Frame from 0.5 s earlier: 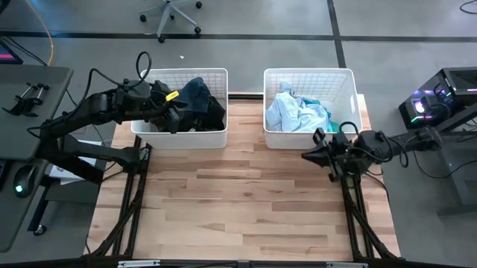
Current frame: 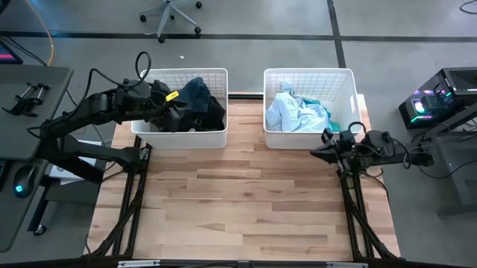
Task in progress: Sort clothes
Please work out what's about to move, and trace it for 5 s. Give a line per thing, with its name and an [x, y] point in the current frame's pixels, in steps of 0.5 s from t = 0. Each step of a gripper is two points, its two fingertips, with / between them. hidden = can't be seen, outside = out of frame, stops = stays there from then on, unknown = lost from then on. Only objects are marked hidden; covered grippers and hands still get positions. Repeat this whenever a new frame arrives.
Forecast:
robot's left gripper: [187, 104]/[192, 109] [187, 104]/[192, 108] [187, 103]/[192, 108] [193, 103]/[196, 110] [167, 124]/[167, 128] [177, 162]/[177, 163] [185, 167]/[185, 167] [190, 165]/[190, 165] [184, 174]/[184, 174] [179, 177]/[179, 177] [180, 175]/[180, 175]
robot's right gripper: [310, 152]/[310, 152] [303, 163]/[303, 163] [300, 157]/[300, 157] stops

